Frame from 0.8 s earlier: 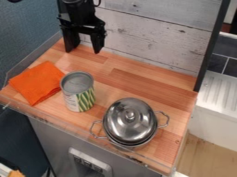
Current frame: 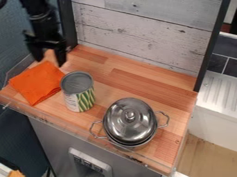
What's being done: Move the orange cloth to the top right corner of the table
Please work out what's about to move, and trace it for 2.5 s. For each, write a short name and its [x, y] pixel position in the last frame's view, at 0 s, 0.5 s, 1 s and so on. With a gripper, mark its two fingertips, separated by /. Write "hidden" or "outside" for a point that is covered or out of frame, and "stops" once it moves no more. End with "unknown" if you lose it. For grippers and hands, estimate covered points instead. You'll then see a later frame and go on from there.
orange cloth: [38, 83] [41, 80] [44, 77] [84, 72] [117, 72] [144, 81]
black robot gripper: [39, 61]/[60, 67] [32, 71]/[53, 76] [25, 81]/[45, 85] [66, 77]/[87, 81] [98, 77]/[120, 80] [123, 85]/[146, 89]

